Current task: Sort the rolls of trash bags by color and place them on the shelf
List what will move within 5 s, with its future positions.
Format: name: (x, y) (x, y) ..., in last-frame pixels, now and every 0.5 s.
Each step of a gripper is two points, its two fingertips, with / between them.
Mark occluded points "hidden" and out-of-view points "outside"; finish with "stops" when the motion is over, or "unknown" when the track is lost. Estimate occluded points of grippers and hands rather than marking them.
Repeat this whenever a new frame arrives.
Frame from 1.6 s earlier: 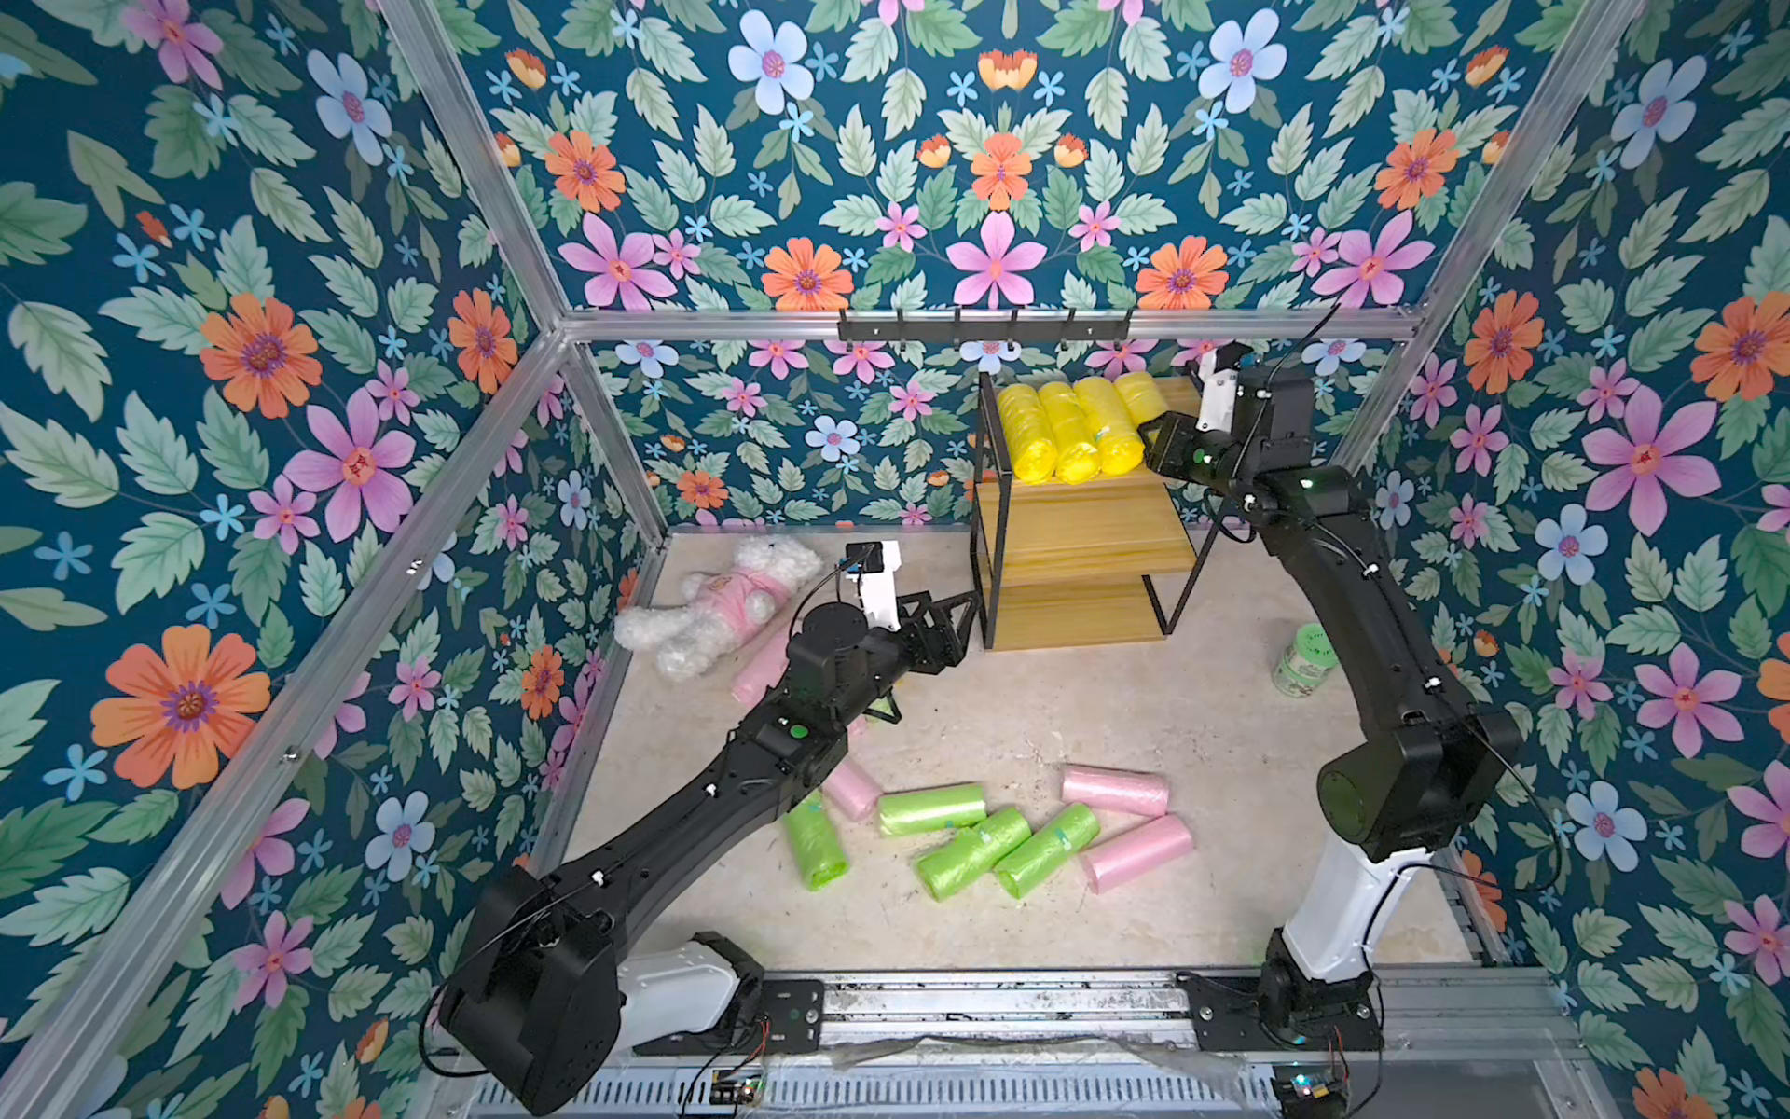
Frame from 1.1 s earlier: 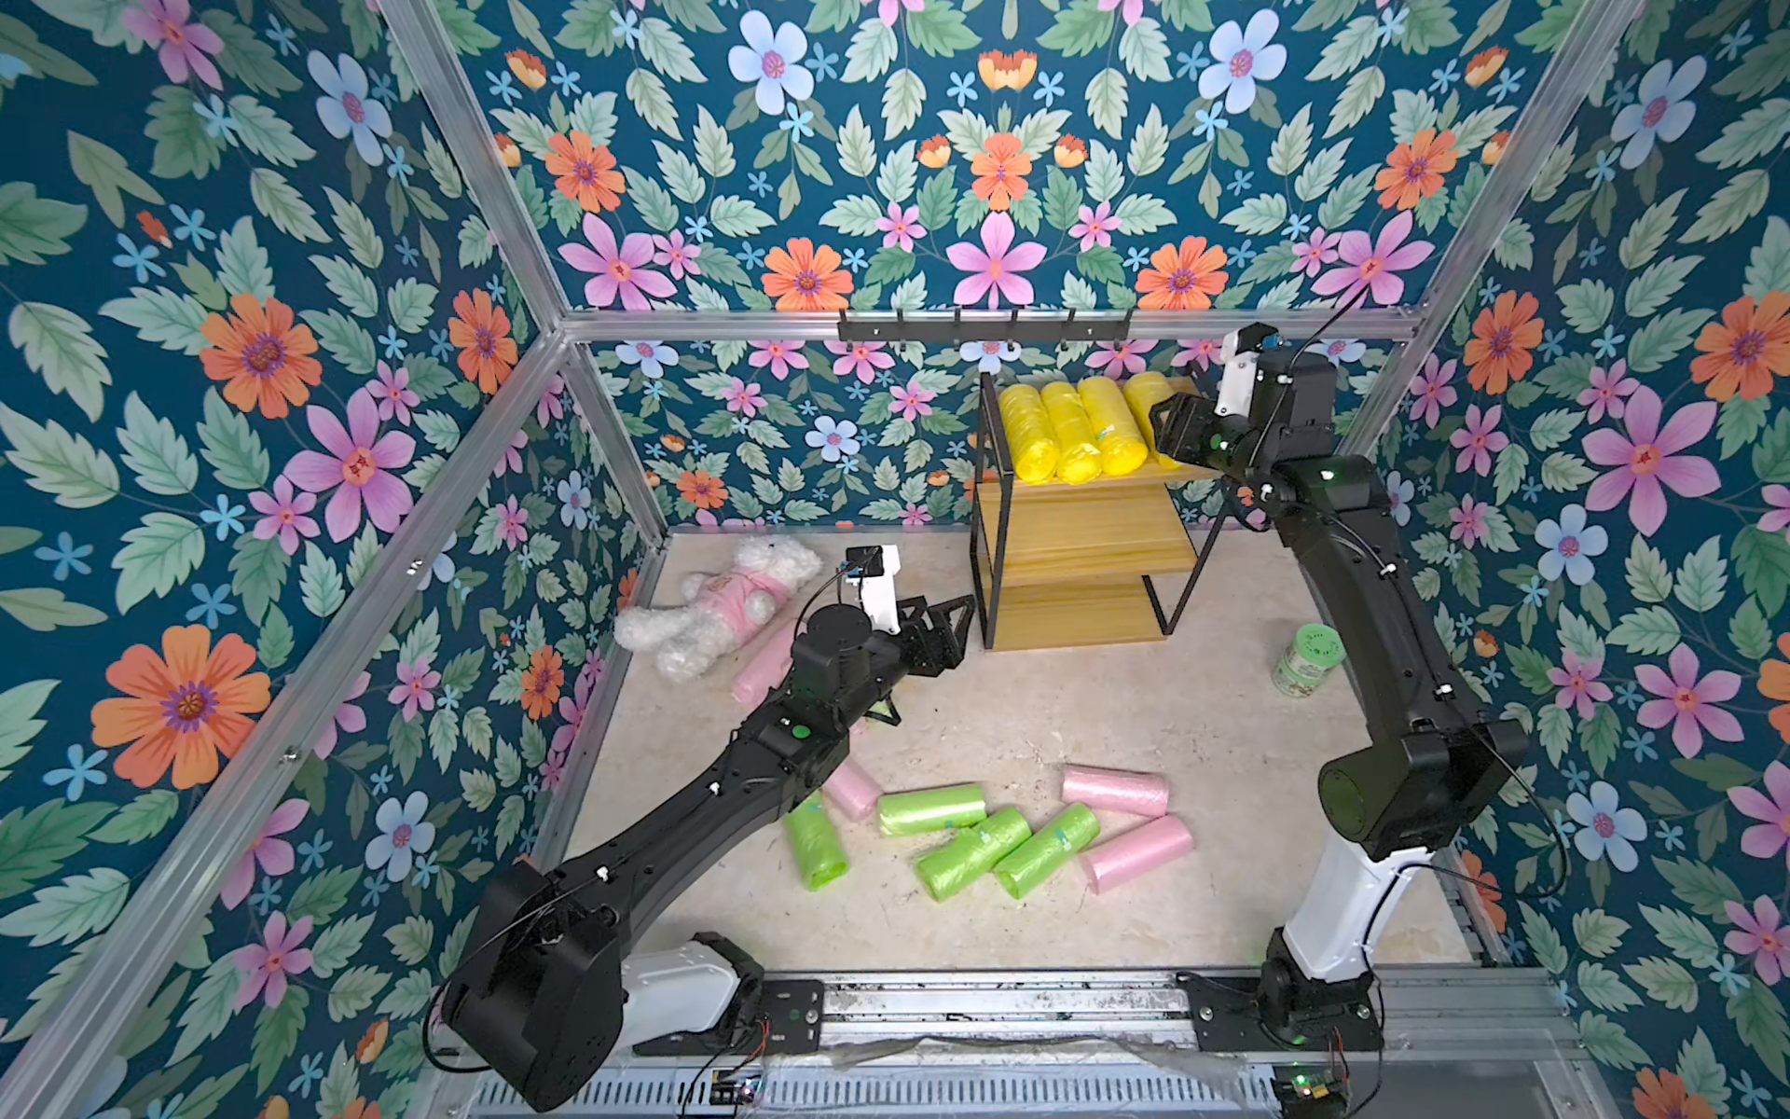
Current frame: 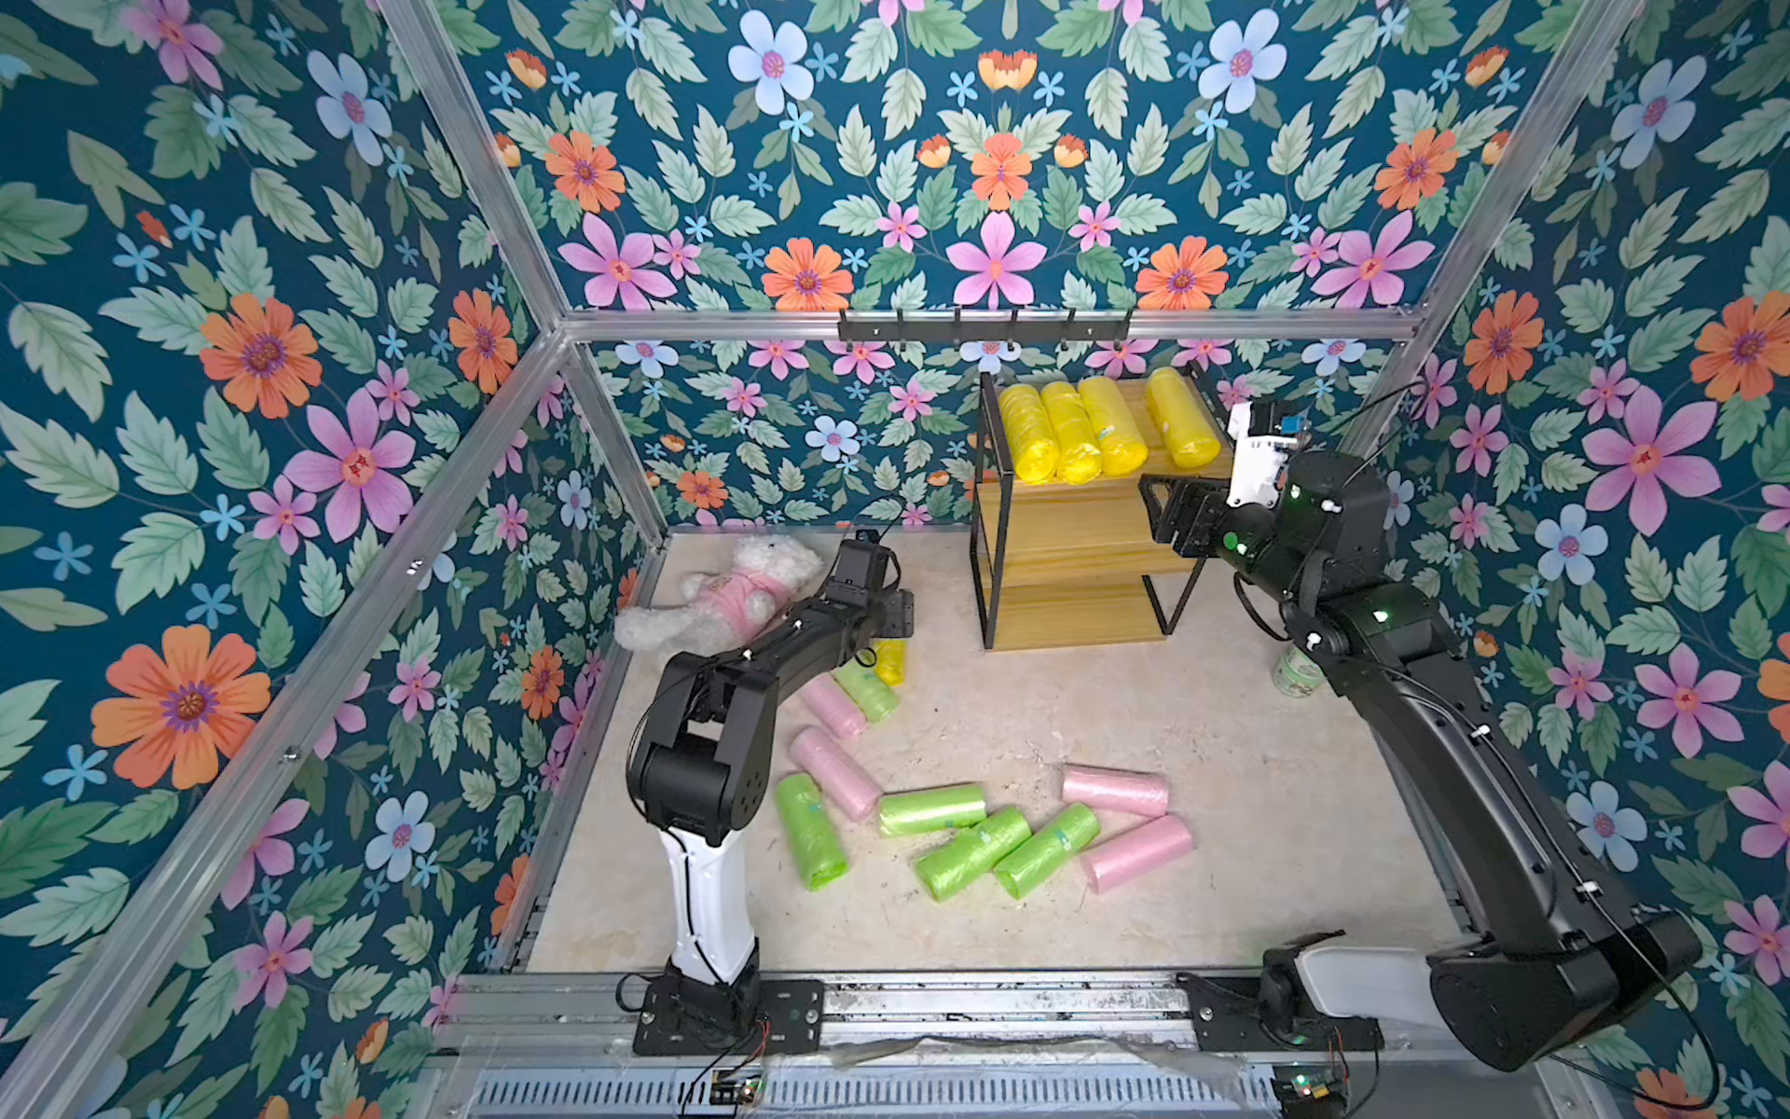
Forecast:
yellow trash bag roll: (889, 652) (888, 649) (887, 640) (891, 604) (897, 612) (896, 613) (892, 613) (889, 613) (892, 614) (907, 608) (975, 561)
robot's left gripper: (860, 607)/(907, 608) (872, 615)/(911, 618) (884, 599)/(908, 598) (878, 571)/(896, 562) (879, 575)/(889, 564) (879, 575)/(887, 565) (870, 576)/(876, 567) stops
robot's right gripper: (1144, 480)/(1197, 484) (1132, 512)/(1181, 516) (1091, 561)/(1136, 559) (997, 619)/(1039, 607) (928, 626)/(962, 616) (909, 631)/(932, 626) (906, 625)/(921, 622) (899, 628)/(912, 626) (891, 631)/(904, 631) (905, 629)/(913, 628) (967, 584)/(978, 583)

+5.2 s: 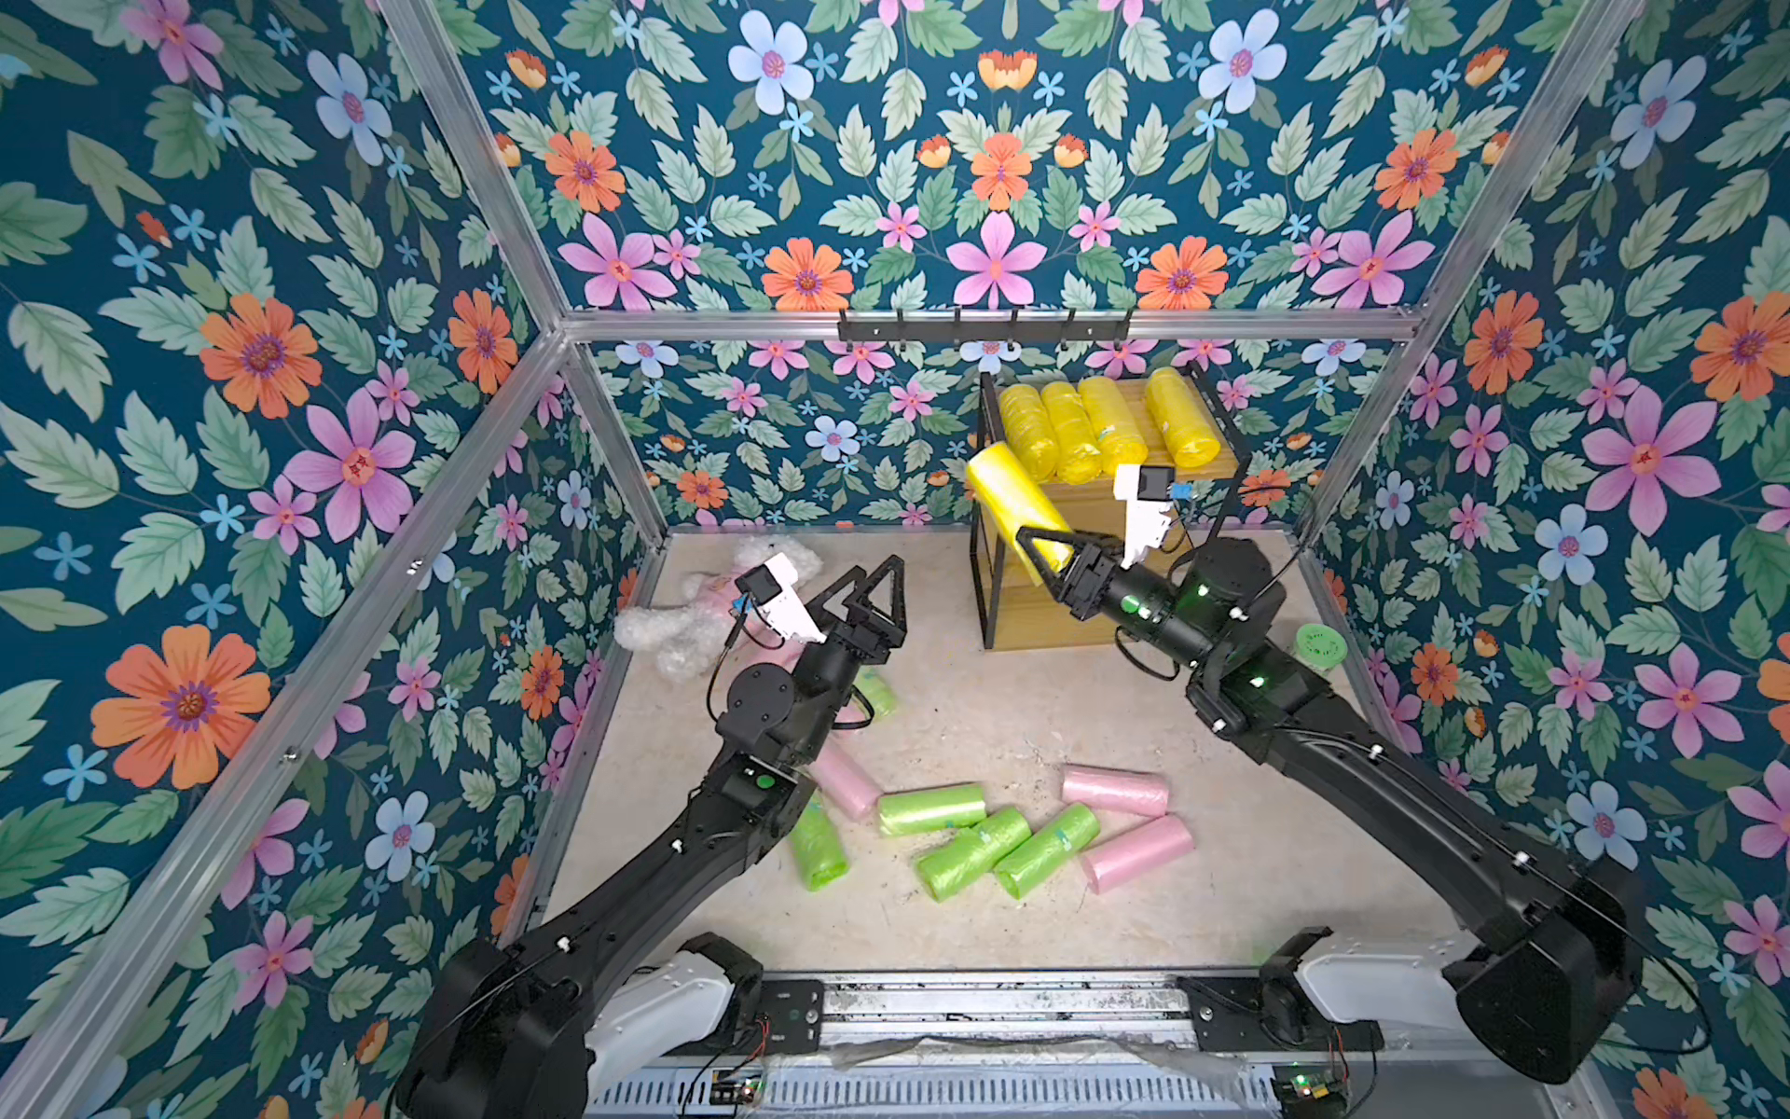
yellow trash bag roll: (1024, 518) (1147, 424) (1174, 385) (1161, 396) (1152, 422) stops
robot's left gripper: (861, 569)/(898, 560) (887, 560)/(937, 561) (891, 560)/(940, 562) (889, 560)/(938, 563) (886, 564)/(936, 566) (883, 567)/(934, 568) (890, 601)/(942, 603) (836, 657)/(886, 650) (833, 660)/(881, 655) (857, 654)/(904, 654) (857, 655)/(902, 658)
robot's right gripper: (1022, 530)/(1036, 528) (1160, 426)/(1184, 430) (1163, 386)/(1191, 391) (1148, 405)/(1178, 409) (1142, 408)/(1180, 413) (1150, 390)/(1196, 395) (1150, 430)/(1203, 432) (1066, 605)/(1111, 596) (1049, 648)/(1088, 643) stops

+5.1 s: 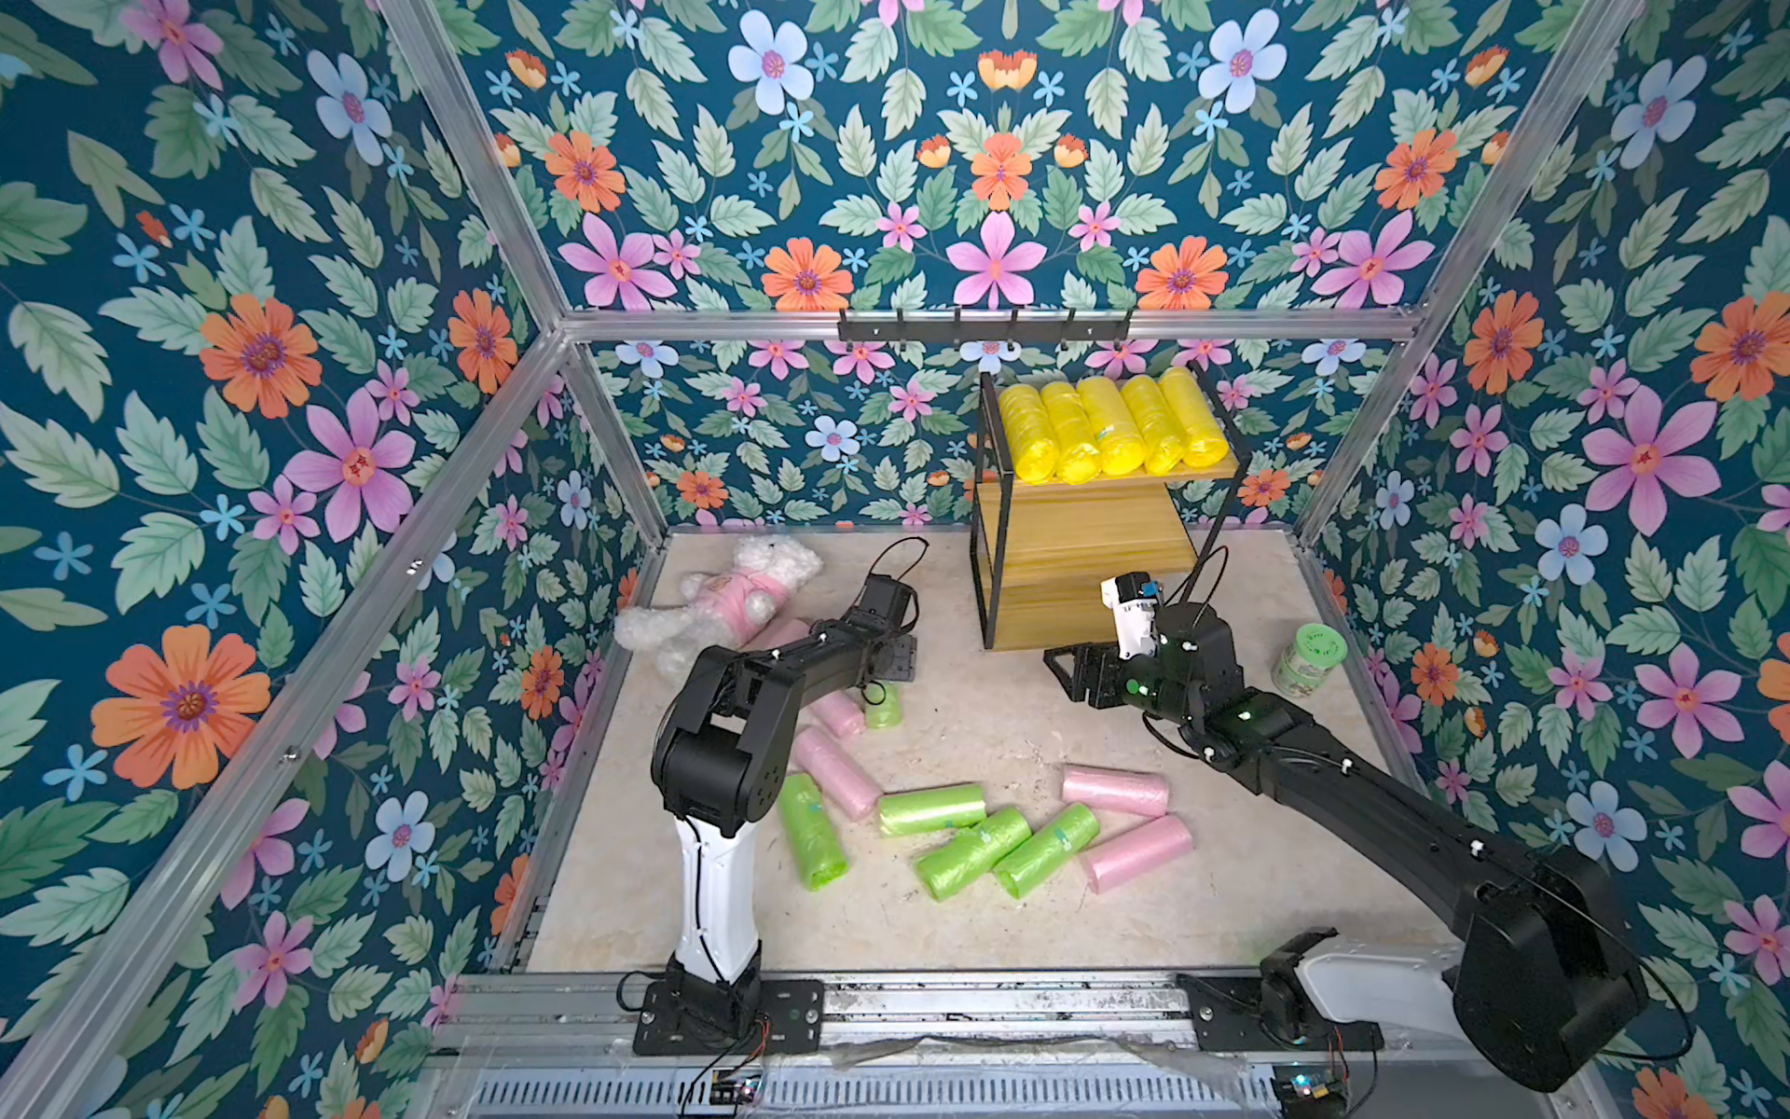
pale green trash bag roll: (881, 694) (884, 691) (898, 657) (924, 653) (932, 657) (936, 653) (965, 639) (1060, 617) (1066, 562) (1052, 537) (1024, 540)
robot's left gripper: (860, 655)/(903, 659) (879, 647)/(901, 646) (887, 612)/(902, 603) (905, 605)/(912, 594) (899, 605)/(904, 594) (893, 606)/(898, 593) (880, 617)/(899, 590) (852, 601)/(895, 585) (861, 605)/(908, 595) stops
robot's right gripper: (1045, 657)/(1083, 653) (1042, 662)/(1078, 660) (1004, 666)/(1033, 662) (941, 664)/(968, 658) (921, 665)/(944, 661) (926, 663)/(937, 661) (966, 655)/(977, 654) (1064, 630)/(1081, 632) (1064, 560)/(1083, 566) (1046, 540)/(1064, 548) (1015, 542)/(1036, 551)

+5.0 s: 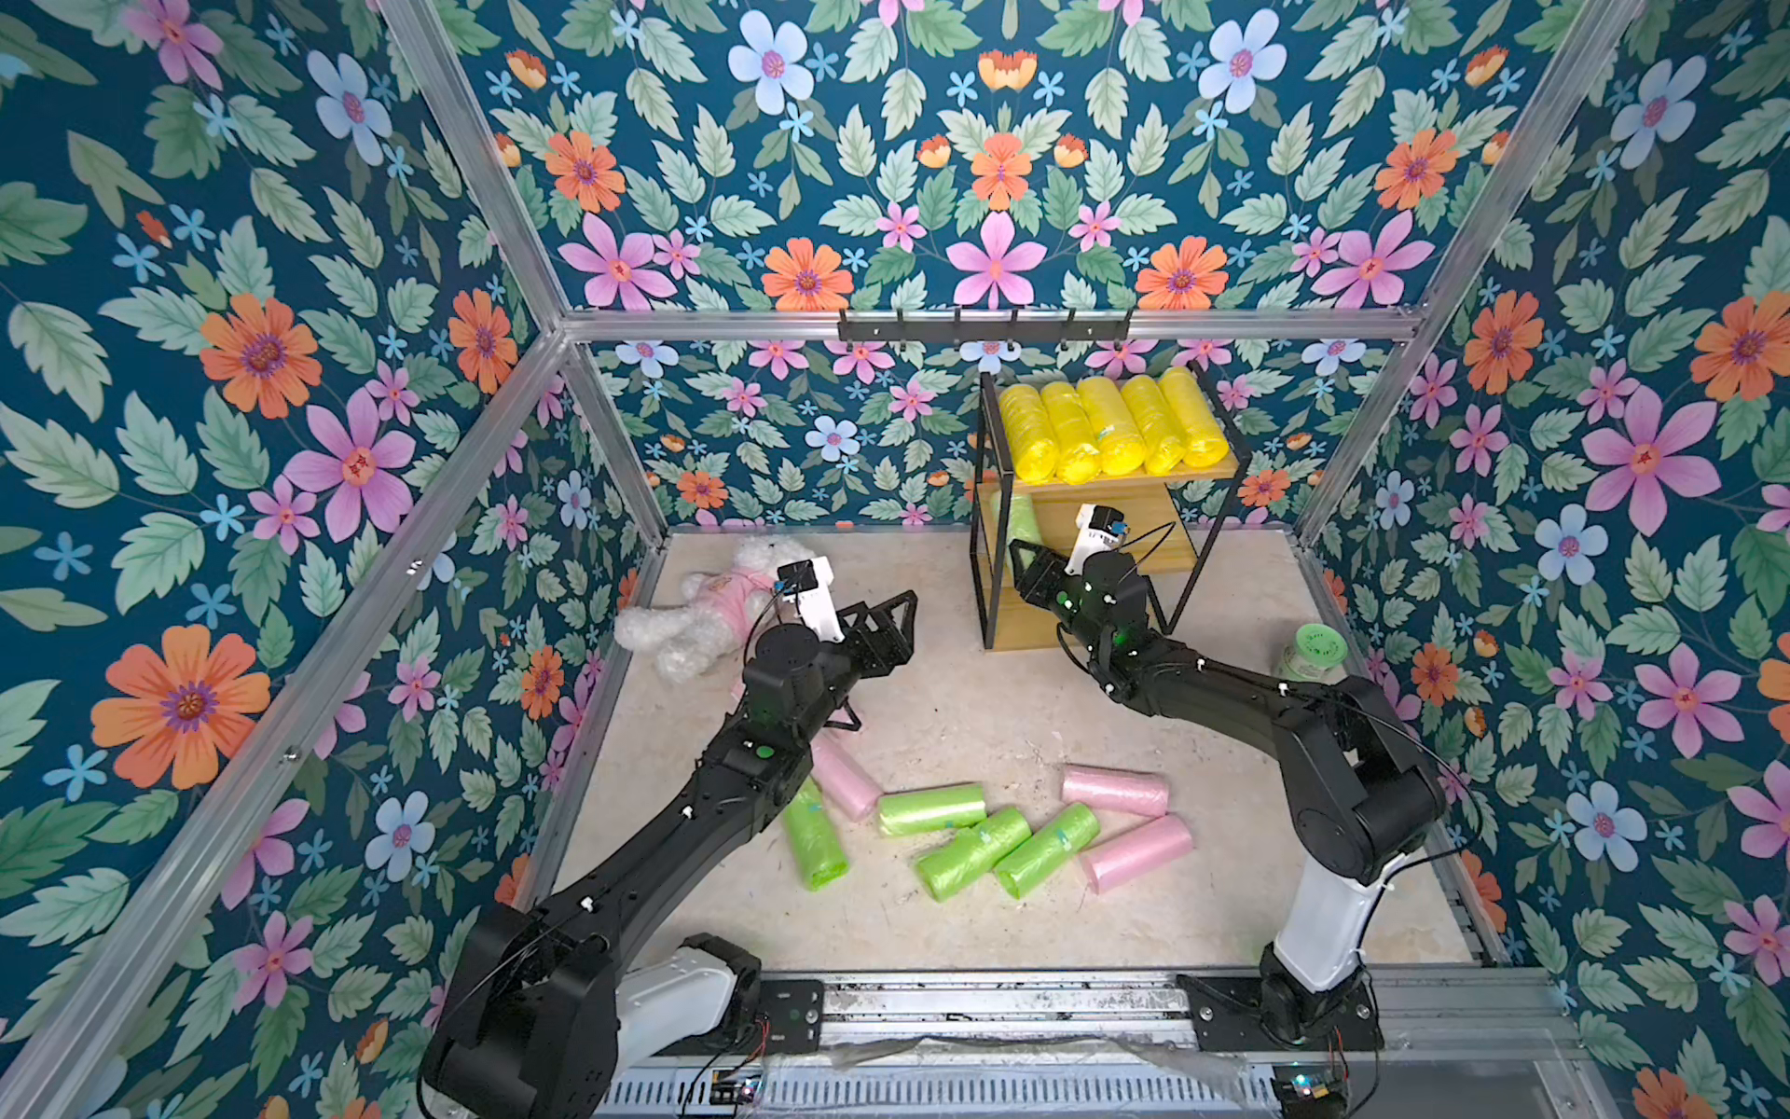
bright green trash bag roll: (811, 831) (811, 831) (811, 831) (811, 831) (811, 831) (811, 831) (811, 831) (811, 831) (811, 831) (800, 825) (821, 751)
robot's left gripper: (866, 605)/(912, 596) (866, 605)/(913, 596) (866, 608)/(912, 598) (866, 609)/(912, 600) (866, 609)/(912, 600) (864, 613)/(912, 604) (842, 694)/(893, 685) (758, 778)/(814, 756) (775, 814)/(826, 797) (778, 807)/(809, 796) (773, 709)/(803, 695)
robot's right gripper: (1015, 542)/(1036, 551) (1011, 544)/(1035, 554) (1020, 544)/(1040, 552) (1031, 537)/(1047, 547) (1017, 541)/(1038, 555) (1027, 533)/(1057, 553) (1060, 588)/(1098, 602) (1072, 636)/(1112, 644) (1068, 646)/(1107, 653) (1065, 647)/(1103, 654) (1044, 635)/(1079, 636)

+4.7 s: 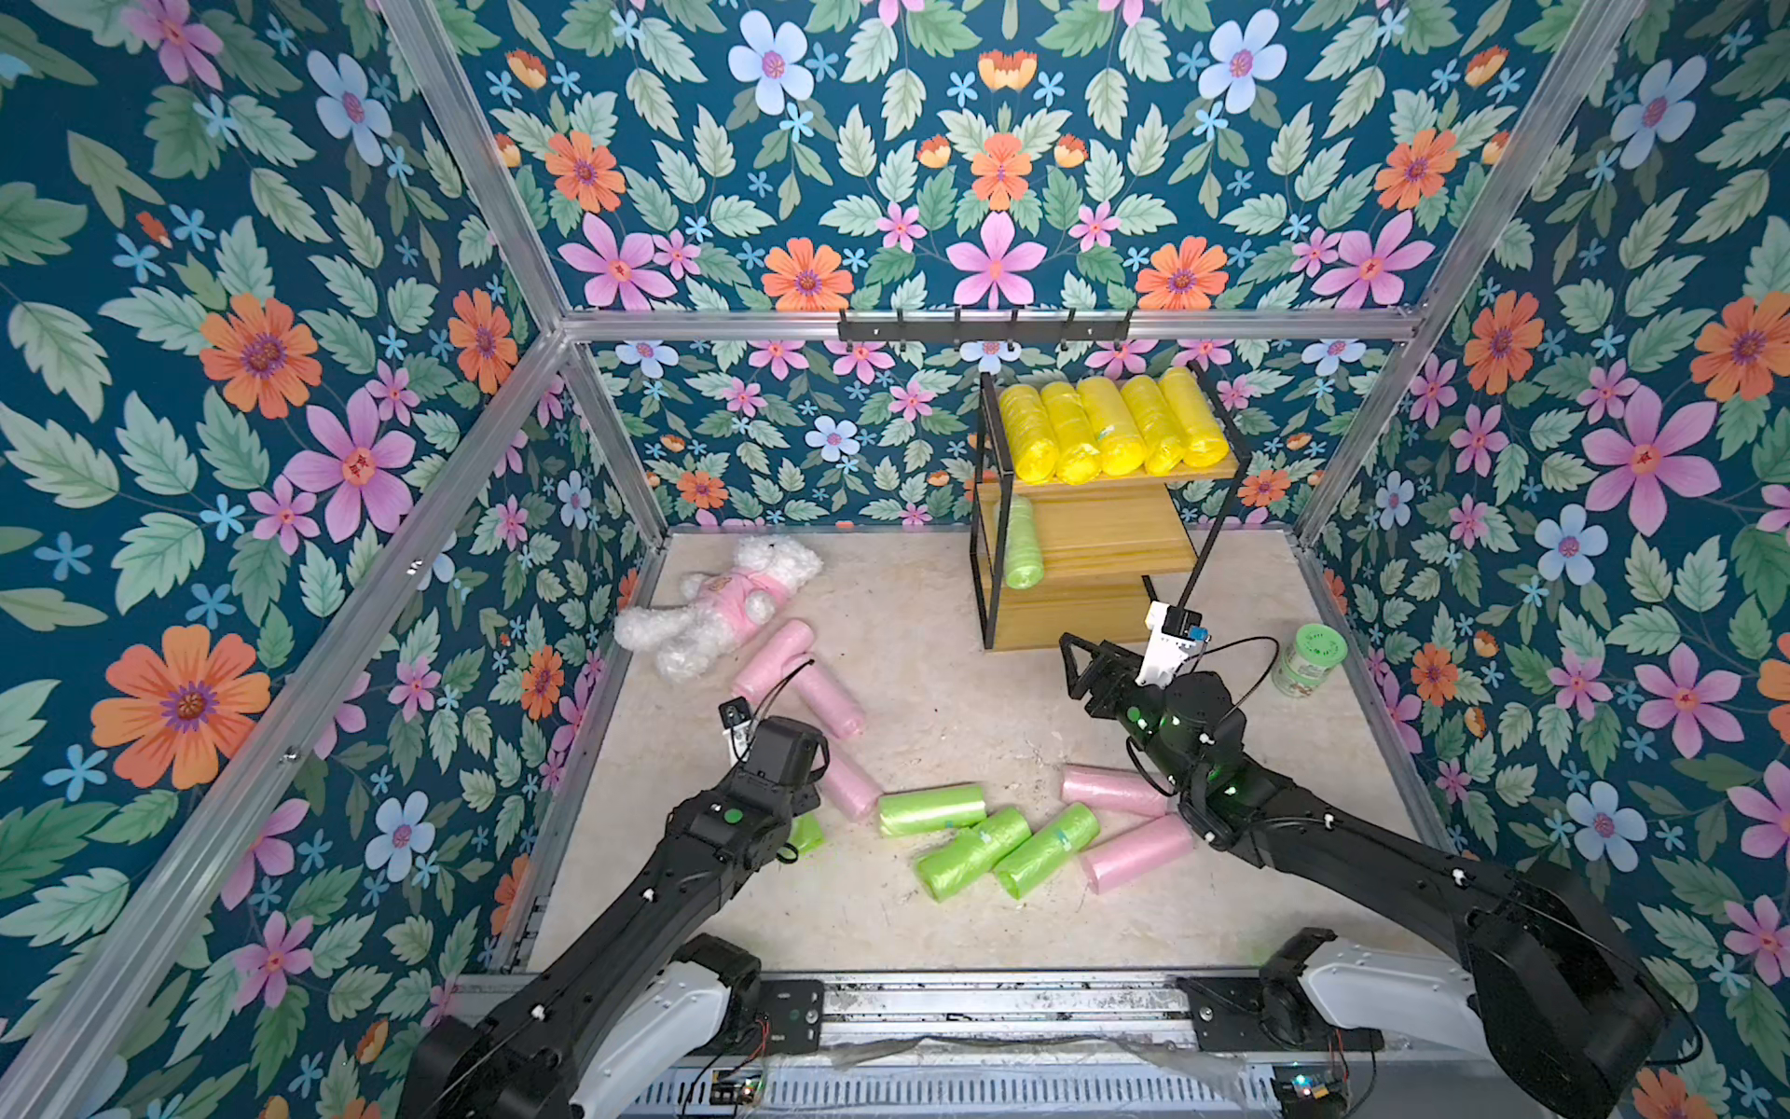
bright green trash bag roll: (789, 806) (848, 704) (900, 628) (927, 621) (940, 618) (942, 616) (973, 622) (1061, 626) (1094, 566) (1081, 540) (1065, 540)
robot's left gripper: (760, 784)/(792, 771) (816, 653)/(842, 639) (881, 604)/(901, 590) (908, 601)/(925, 587) (918, 598)/(933, 583) (921, 596)/(936, 581) (910, 603)/(940, 576) (887, 614)/(926, 591) (905, 612)/(948, 596) stops
robot's right gripper: (1062, 639)/(1100, 646) (1015, 637)/(1044, 631) (964, 651)/(985, 648) (952, 641)/(975, 642) (940, 640)/(962, 641) (945, 639)/(955, 639) (971, 640)/(980, 642) (1061, 642)/(1074, 645) (1090, 574)/(1106, 581) (1074, 545)/(1092, 554) (1057, 550)/(1078, 560)

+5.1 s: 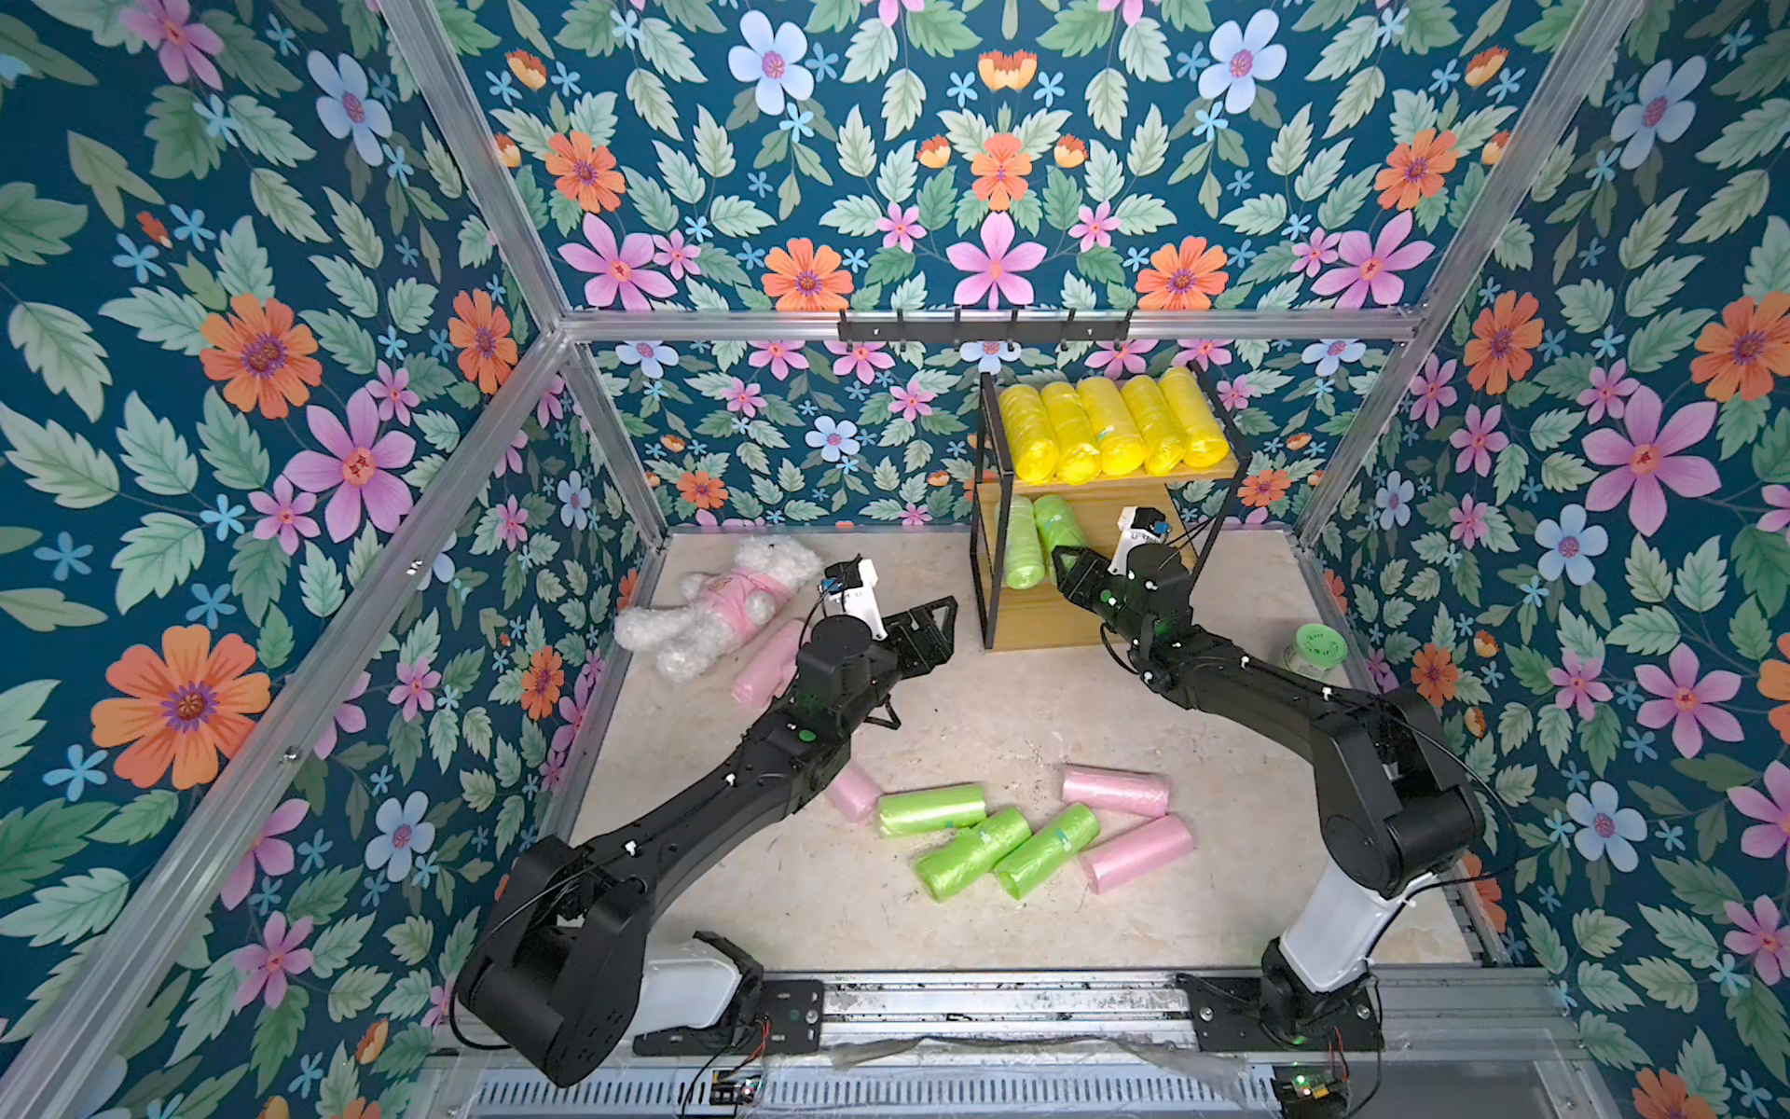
lime green trash bag roll: (931, 808) (931, 808) (931, 808) (931, 808) (931, 808) (931, 808) (927, 808) (923, 808) (933, 748) (946, 673) (962, 648)
robot's left gripper: (910, 615)/(953, 602) (910, 617)/(954, 603) (914, 647)/(961, 640) (915, 749)/(965, 763) (894, 800)/(947, 819) (911, 793)/(965, 827) (913, 769)/(959, 801) (922, 770)/(961, 788) (913, 718)/(938, 721) (923, 619)/(942, 610) (933, 605)/(945, 592)
robot's right gripper: (1057, 549)/(1078, 559) (1055, 543)/(1081, 556) (1076, 551)/(1108, 566) (1105, 597)/(1143, 607) (1099, 610)/(1136, 619) (1090, 612)/(1125, 622) (1091, 621)/(1125, 631) (1097, 626)/(1131, 636) (1090, 636)/(1120, 646) (1006, 669)/(1034, 661) (972, 672)/(1006, 653)

